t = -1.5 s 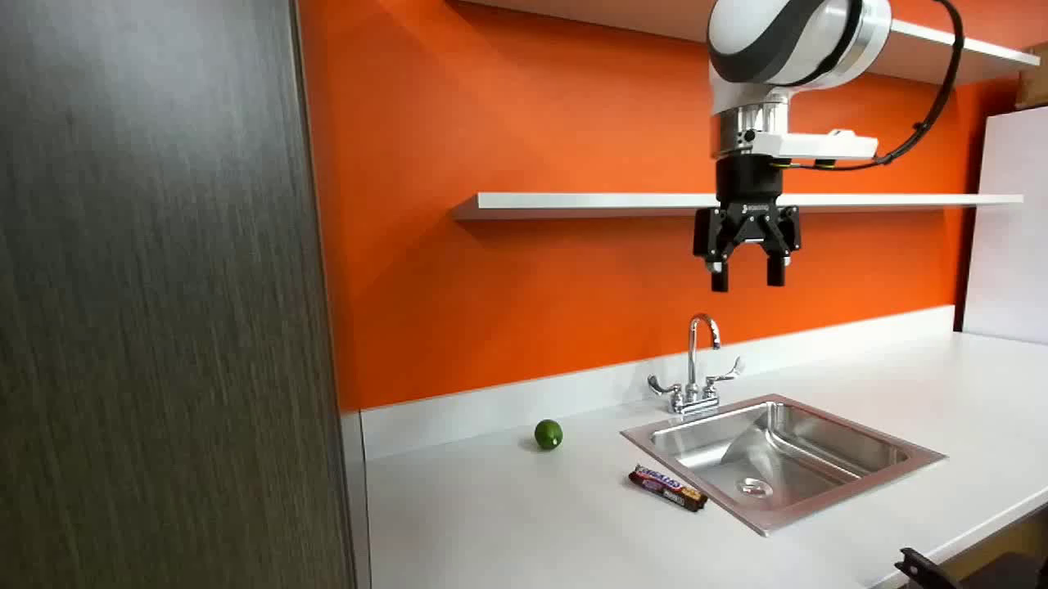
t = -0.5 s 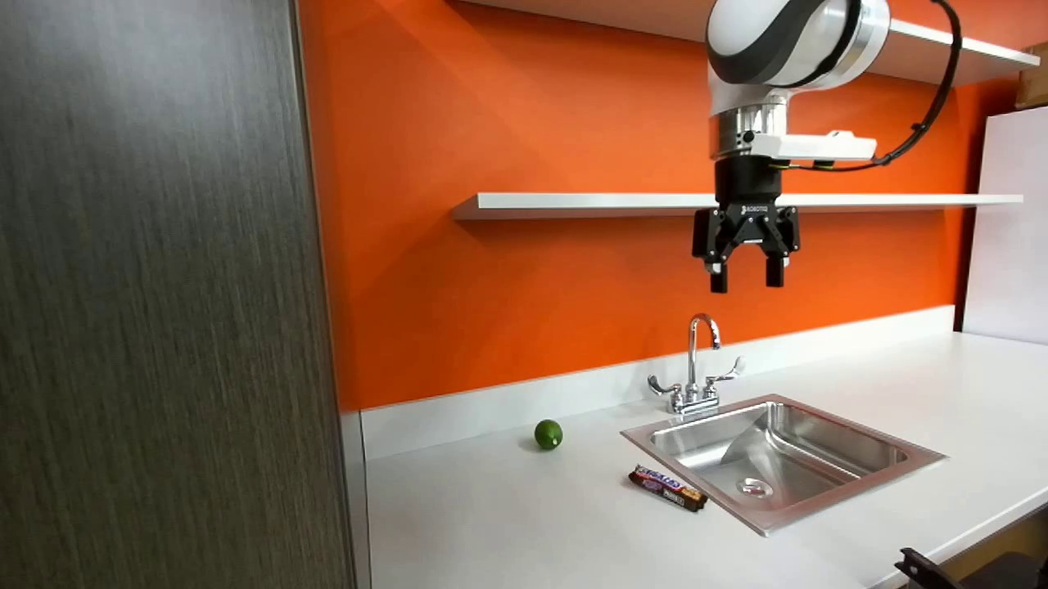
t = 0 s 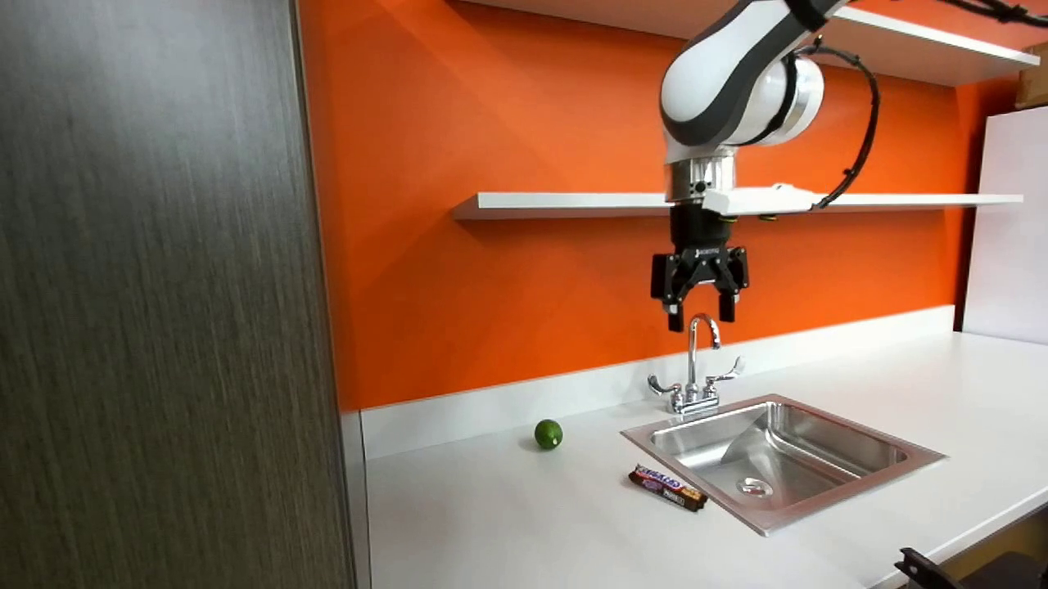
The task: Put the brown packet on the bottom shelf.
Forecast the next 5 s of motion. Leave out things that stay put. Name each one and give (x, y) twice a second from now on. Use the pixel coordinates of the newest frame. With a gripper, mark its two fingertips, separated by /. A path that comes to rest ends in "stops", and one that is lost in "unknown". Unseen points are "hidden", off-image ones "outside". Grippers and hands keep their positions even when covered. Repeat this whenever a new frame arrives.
gripper: (724, 321)/(680, 331) (701, 370)/(659, 381) (688, 396)/(651, 409) (686, 422)/(653, 437) (680, 449)/(649, 465) (674, 464)/(644, 481) (675, 468)/(646, 485) (677, 468)/(651, 485) (676, 469)/(652, 486) (678, 471)/(655, 489) (678, 479)/(661, 493)

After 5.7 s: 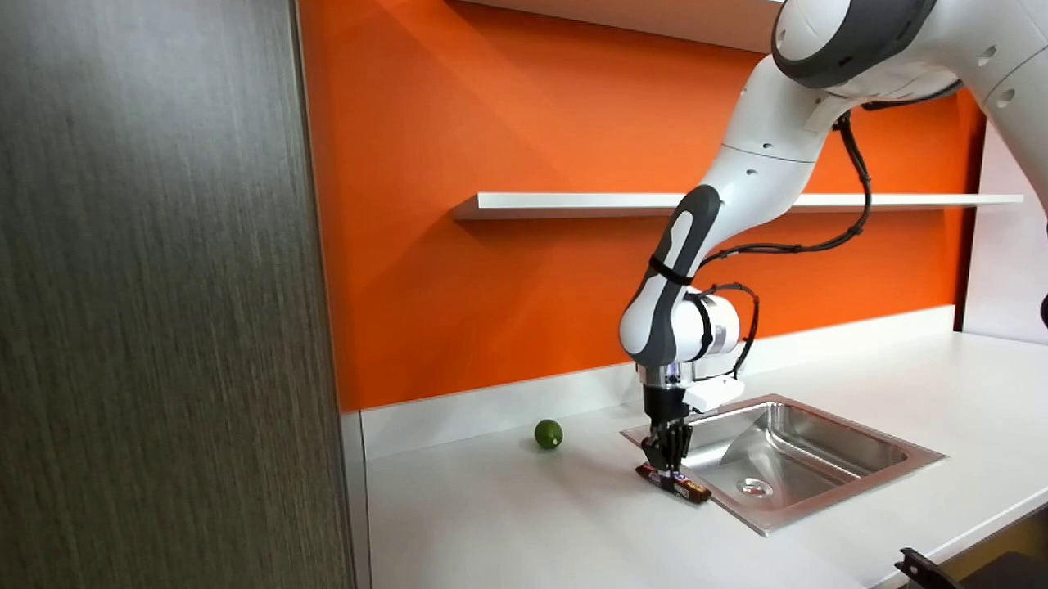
brown Snickers packet: (673, 483) (674, 446) (674, 409) (671, 354) (653, 266) (624, 193) (598, 166) (576, 168) (562, 177) (558, 184) (558, 188)
gripper: (672, 487)/(669, 490) (671, 465)/(667, 468) (676, 433)/(671, 435) (669, 362)/(663, 364) (653, 266)/(646, 267) (624, 198)/(616, 198) (596, 162)/(589, 162) (576, 174)/(569, 175) (562, 182)/(555, 182) (566, 183)/(545, 185) (580, 175)/(539, 177)

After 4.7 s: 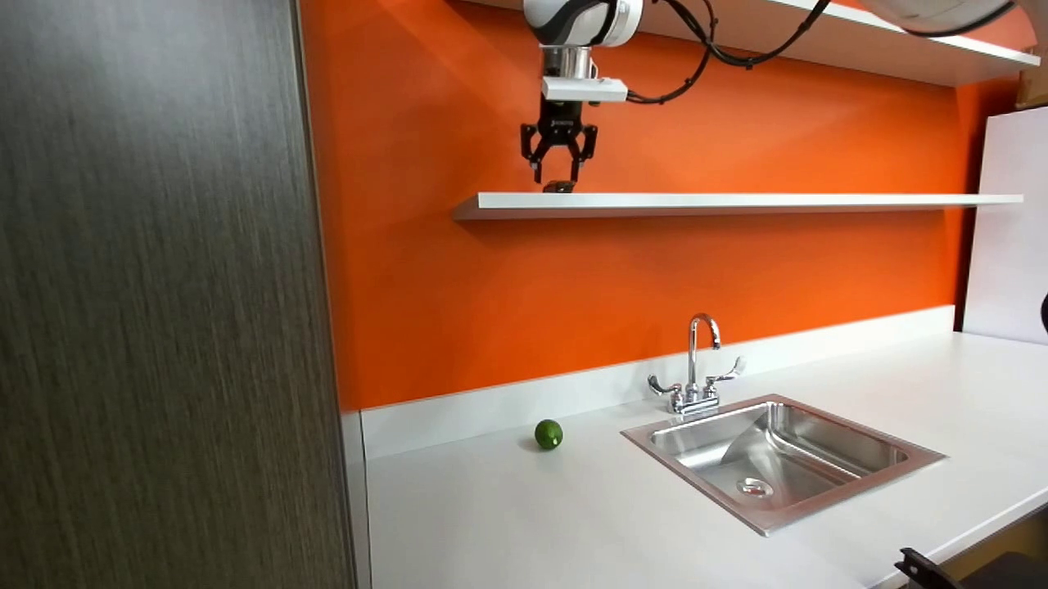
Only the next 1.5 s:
gripper: (572, 181)/(540, 183) (586, 170)/(544, 172) (603, 160)/(556, 161) (637, 205)/(588, 210)

